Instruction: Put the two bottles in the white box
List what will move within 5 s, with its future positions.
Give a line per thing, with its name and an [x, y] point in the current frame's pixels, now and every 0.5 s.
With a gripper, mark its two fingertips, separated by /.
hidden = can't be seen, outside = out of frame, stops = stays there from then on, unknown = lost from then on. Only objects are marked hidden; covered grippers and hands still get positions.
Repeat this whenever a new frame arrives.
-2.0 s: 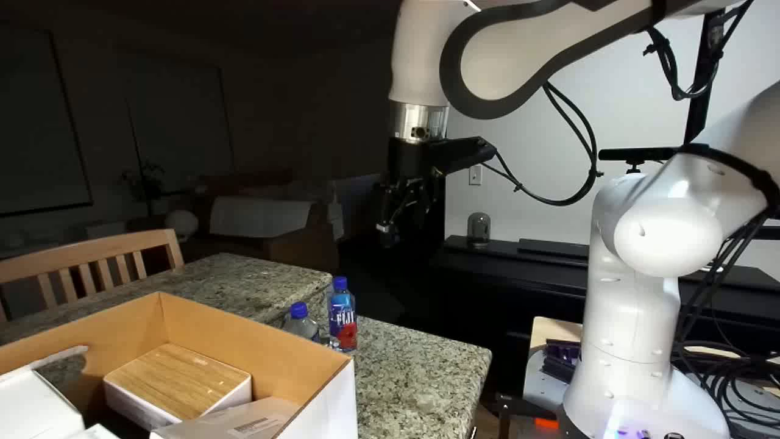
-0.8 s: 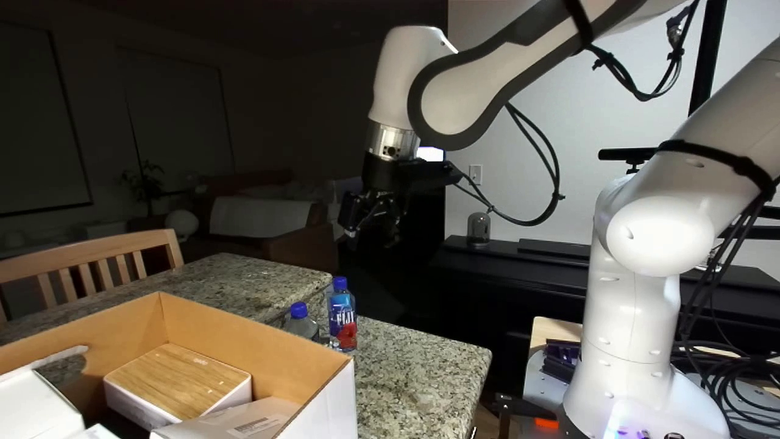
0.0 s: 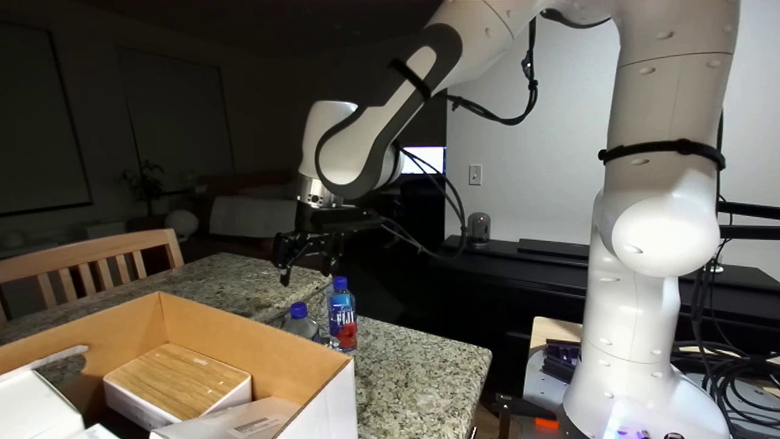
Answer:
clear bottle with blue cap: [301, 348] [301, 348] [301, 348] [301, 348] [302, 348] [299, 350] [290, 354] stops
gripper: [322, 276]/[285, 285] [302, 307]/[263, 321] [293, 312]/[273, 323] [299, 310]/[284, 320] [309, 308]/[289, 322] [300, 313]/[297, 315] [310, 308]/[297, 317] [306, 287]/[276, 305] [300, 290]/[264, 311] [304, 307]/[274, 328] [307, 314]/[277, 335]

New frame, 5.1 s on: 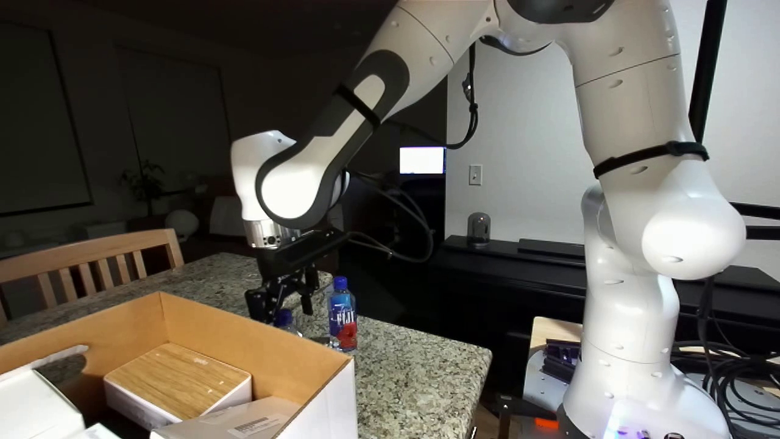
clear bottle with blue cap: [289, 355] [289, 355] [289, 355] [289, 354] [283, 343] [263, 313] [230, 276] [197, 238] [168, 236] [145, 285] [129, 321]
gripper: [307, 315]/[277, 336] [300, 311]/[271, 331] [298, 313]/[272, 331] [292, 319]/[279, 328] [288, 317]/[275, 325] [273, 268]/[258, 274] [263, 198]/[247, 203] [219, 151]/[197, 154] [165, 179]/[139, 184] [135, 228]/[107, 236] [132, 271]/[105, 281]

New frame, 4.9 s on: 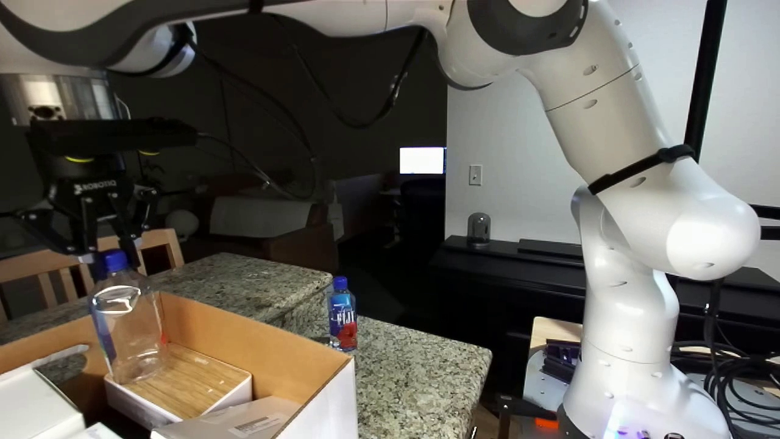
gripper: [131, 266]/[103, 276] [142, 267]/[110, 281] [160, 250]/[96, 275] [188, 175]/[125, 185] [271, 161]/[228, 167] [327, 216]/[291, 223] [361, 264]/[327, 276] [372, 278]/[339, 291] [364, 285]/[337, 295] [355, 291]/[336, 298] [352, 286]/[323, 296]

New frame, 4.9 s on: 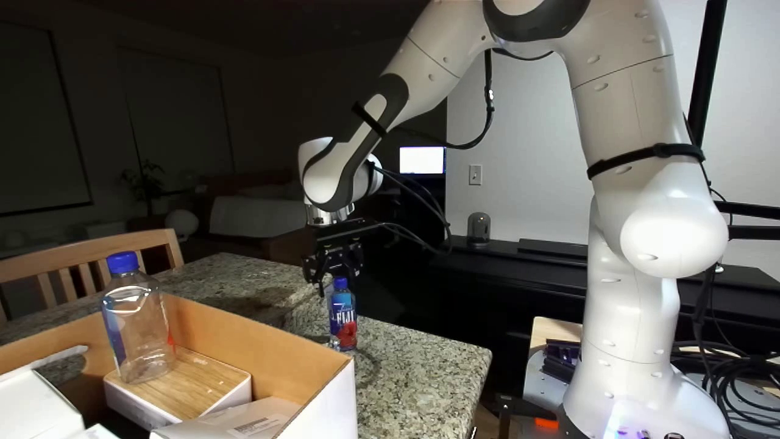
Fiji bottle with red flower label: [342, 316] [337, 316] [334, 312] [318, 278] [281, 213] [237, 180] [190, 220] [170, 268] [171, 301] [182, 330] [179, 338]
gripper: [353, 285]/[323, 296] [339, 287]/[325, 291] [338, 286]/[325, 290] [323, 251]/[310, 254] [298, 173]/[282, 174] [246, 127]/[225, 125] [184, 169]/[158, 172] [167, 212]/[140, 219] [162, 241]/[135, 251] [174, 270]/[150, 282] [182, 254]/[135, 274]

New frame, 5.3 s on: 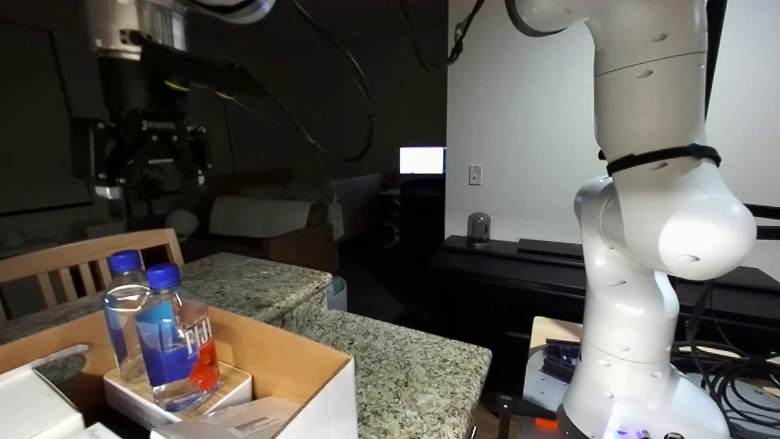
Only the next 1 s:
gripper: [191, 204]/[127, 219] [242, 156]/[188, 161] [300, 165]/[258, 169]

